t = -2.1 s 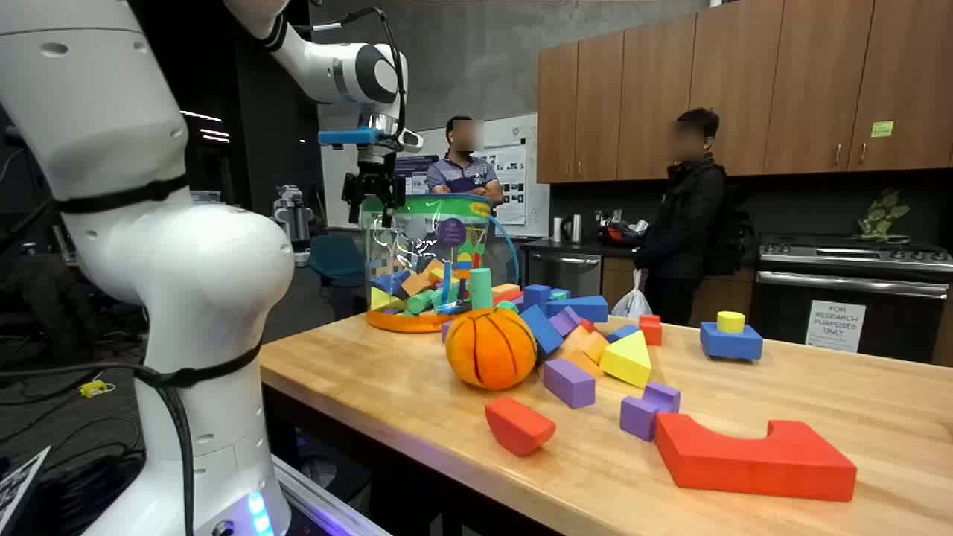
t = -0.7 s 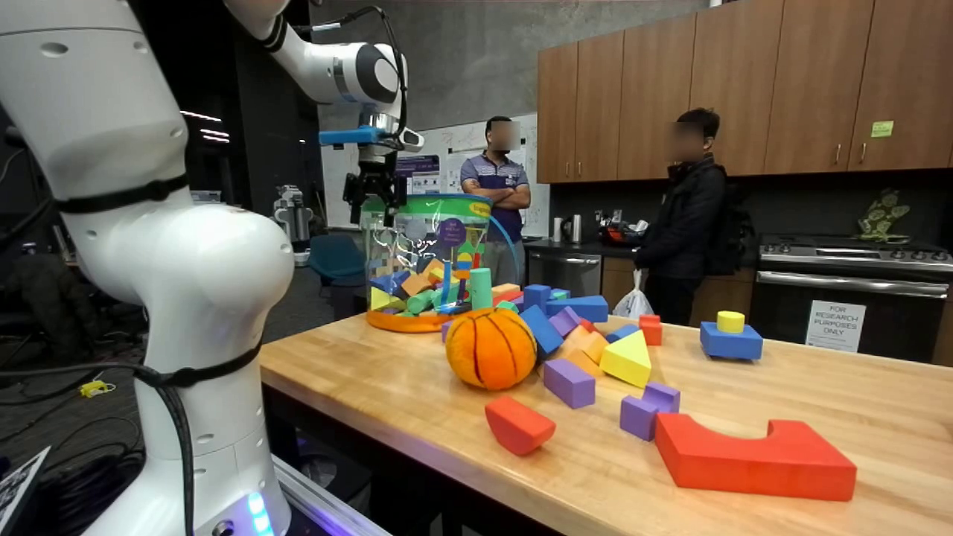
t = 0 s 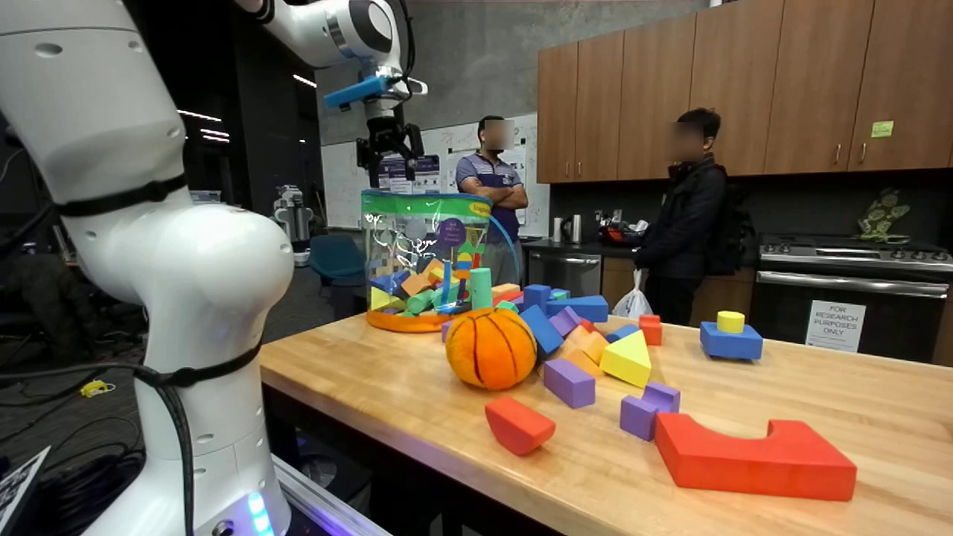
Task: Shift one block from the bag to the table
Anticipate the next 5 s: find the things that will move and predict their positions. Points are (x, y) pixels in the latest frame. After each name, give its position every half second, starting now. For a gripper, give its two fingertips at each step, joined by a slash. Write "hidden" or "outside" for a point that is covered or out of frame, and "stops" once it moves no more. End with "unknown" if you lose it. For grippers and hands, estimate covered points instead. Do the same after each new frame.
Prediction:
gripper: (410, 183)/(377, 189) (418, 150)/(385, 161) (424, 158)/(393, 170) (420, 185)/(390, 196) (424, 190)/(395, 200) (426, 195)/(398, 202) (423, 207)/(398, 209) (422, 210)/(397, 212) (437, 215)/(411, 219) (448, 223)/(422, 228) (442, 234)/(417, 238)

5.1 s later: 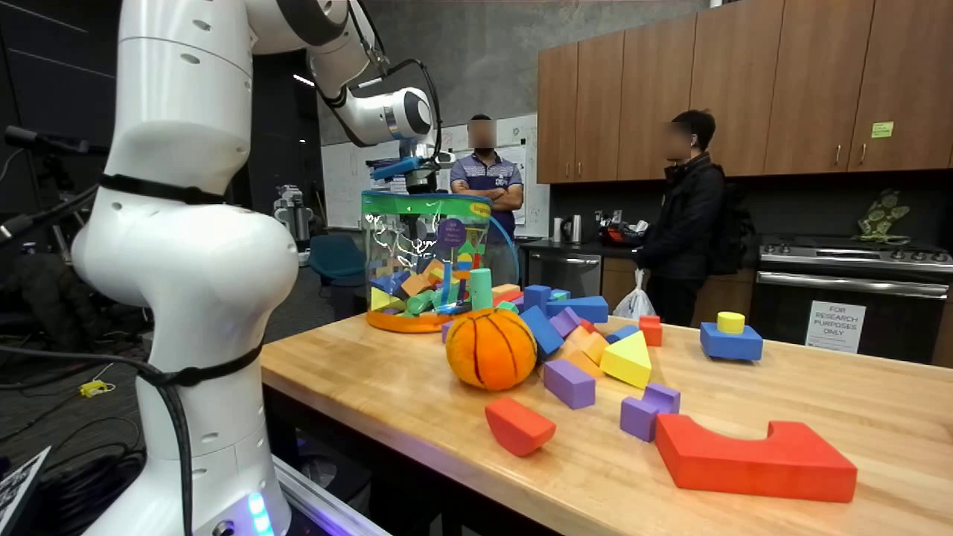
gripper: (441, 236)/(415, 240) (430, 240)/(404, 244) (429, 242)/(404, 246) (438, 256)/(413, 260) (445, 264)/(421, 268) (446, 272)/(422, 275) (447, 275)/(423, 278) (443, 277)/(430, 278) (441, 276)/(433, 277) (448, 265)/(443, 265) (458, 239)/(455, 240)

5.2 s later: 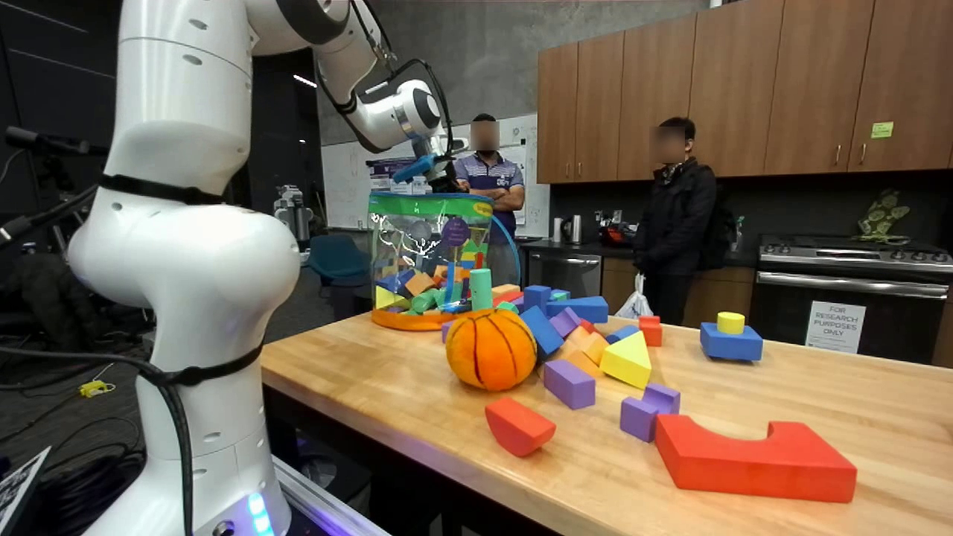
gripper: (460, 230)/(460, 230) (462, 220)/(462, 220) (469, 209)/(469, 209) (479, 176)/(479, 176) (479, 179)/(474, 181) (479, 180)/(470, 185) (474, 191)/(454, 200) (465, 207)/(442, 215) (463, 218)/(439, 227) (456, 230)/(431, 239) (464, 231)/(439, 241)

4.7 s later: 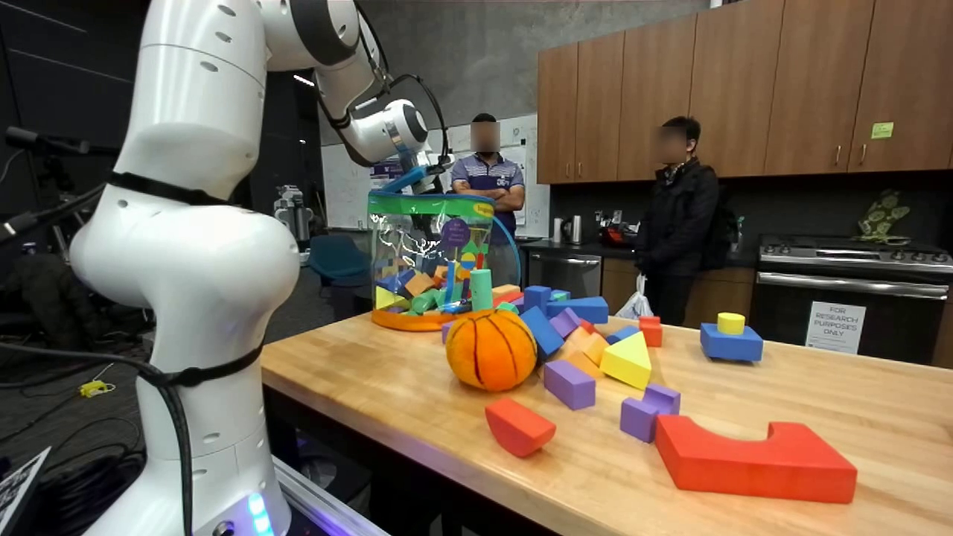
yellow foam block: hidden hidden hidden hidden hidden hidden hidden (484, 210) (493, 201) (511, 186) (540, 201)
gripper: (458, 233)/(433, 242) (464, 230)/(440, 239) (463, 234)/(438, 243) (464, 258)/(439, 266) (470, 269)/(452, 274) (468, 269)/(458, 272) (471, 260)/(461, 262) (480, 216)/(471, 220) (490, 188)/(482, 193) (508, 181)/(502, 184) (536, 197)/(530, 199)

